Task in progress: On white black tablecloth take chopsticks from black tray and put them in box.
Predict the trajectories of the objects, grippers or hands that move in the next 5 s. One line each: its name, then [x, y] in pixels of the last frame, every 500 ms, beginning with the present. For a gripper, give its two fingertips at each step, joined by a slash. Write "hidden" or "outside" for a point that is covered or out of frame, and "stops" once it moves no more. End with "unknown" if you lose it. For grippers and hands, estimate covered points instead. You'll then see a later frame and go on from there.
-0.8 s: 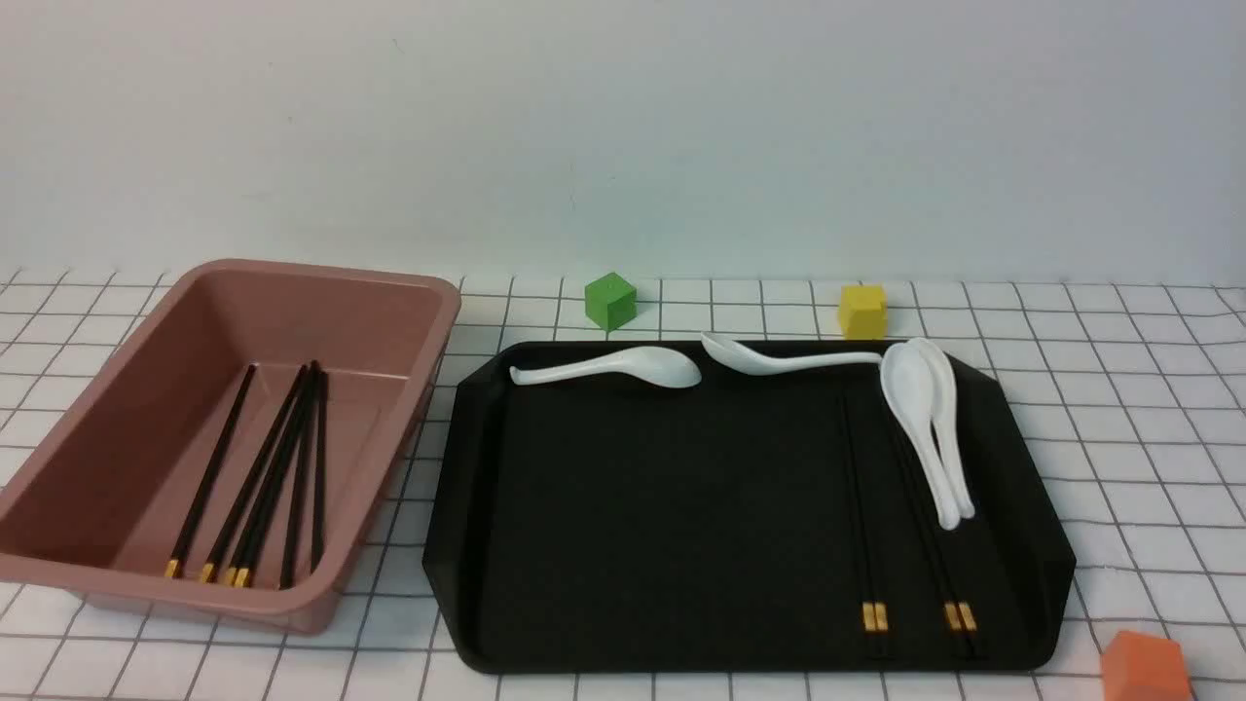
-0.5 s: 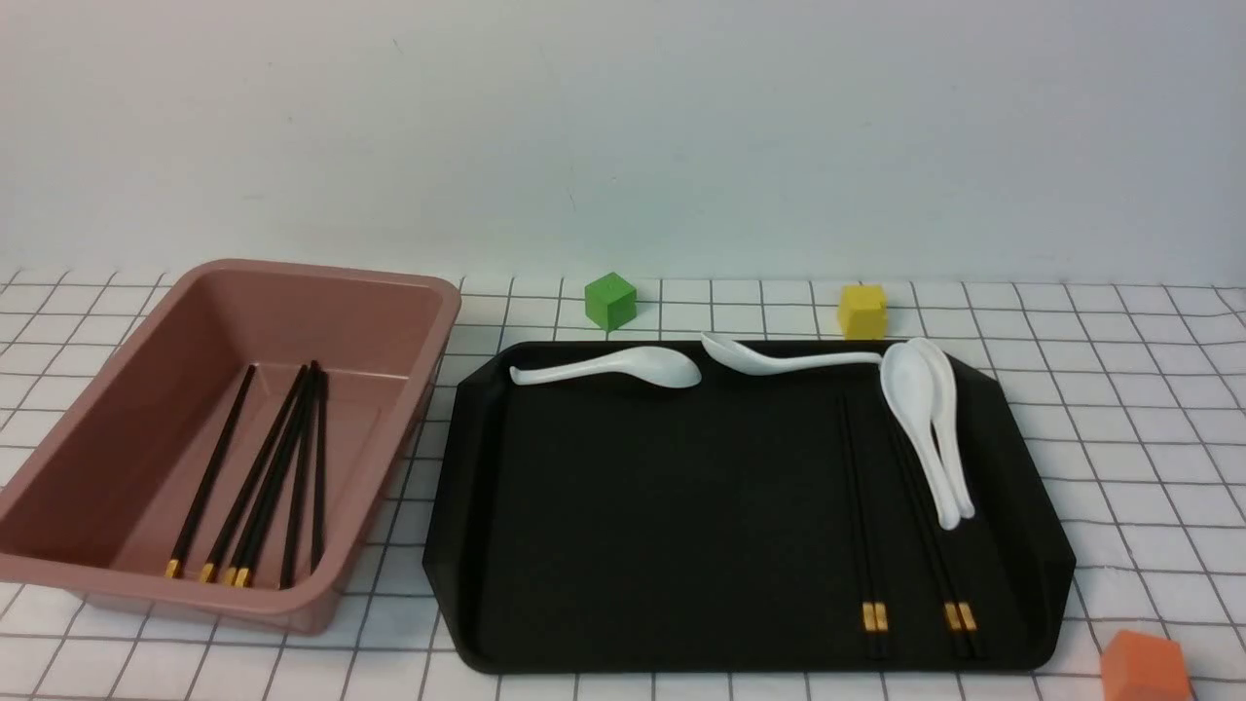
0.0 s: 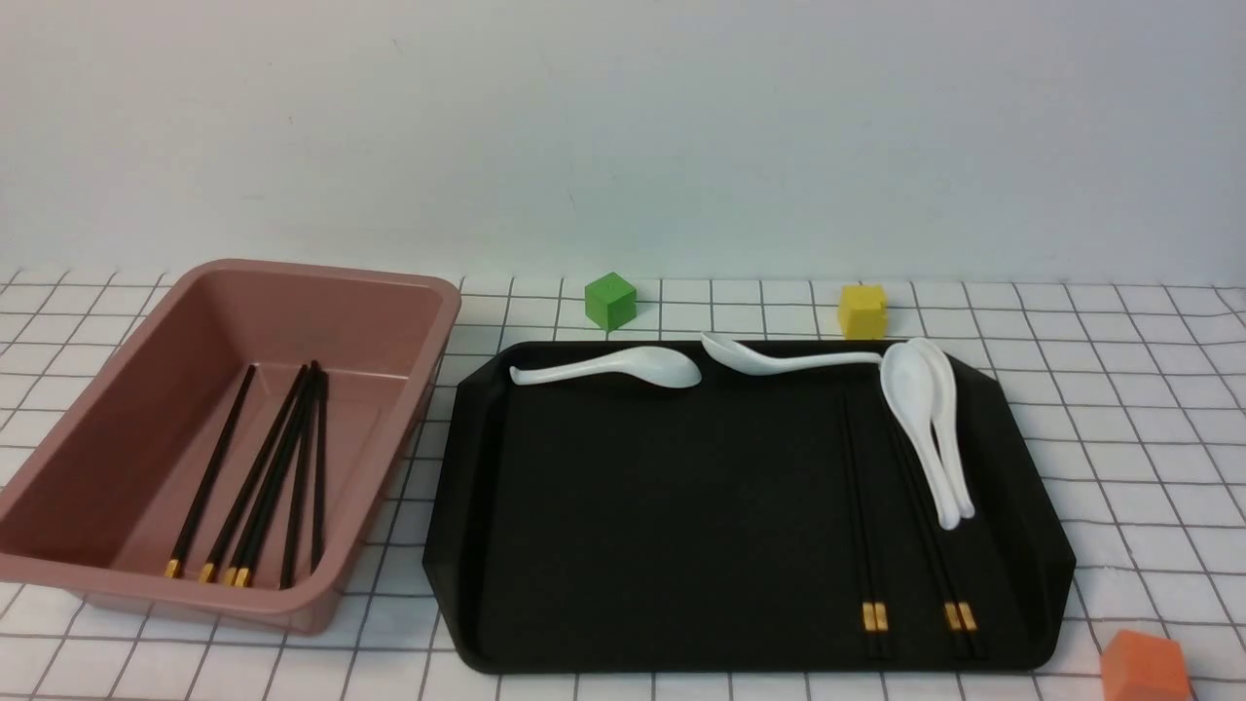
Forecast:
pair of black gold-banded chopsticks: [864, 522] [864, 522] [864, 522] [864, 522] [864, 522] [864, 522] [864, 522] [866, 522] [672, 383] [428, 210] [299, 404]
robot's right gripper: outside outside outside outside outside outside [859, 599]/[914, 596] [863, 622]/[902, 620] [876, 572]/[901, 573] [498, 312]/[524, 313] [265, 460]/[302, 454]

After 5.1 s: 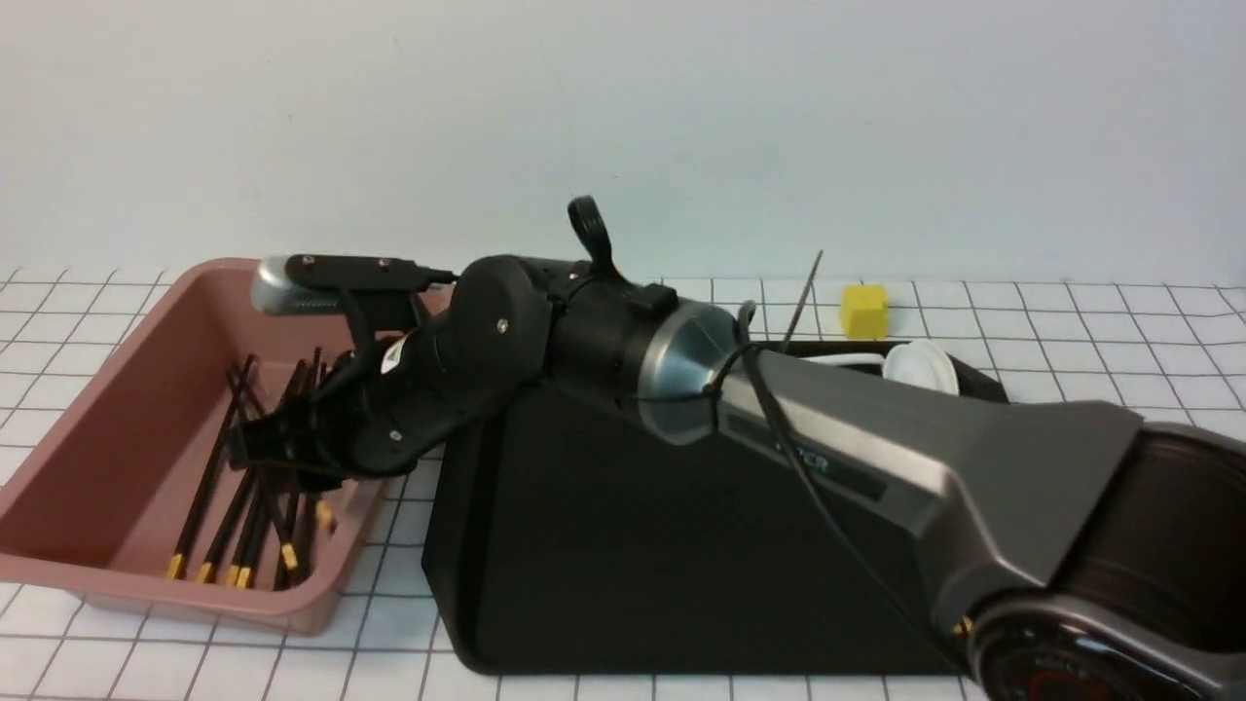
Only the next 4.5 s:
robot's right gripper: [274, 475]/[316, 468] [600, 135]/[600, 135] outside outside outside outside outside outside stops

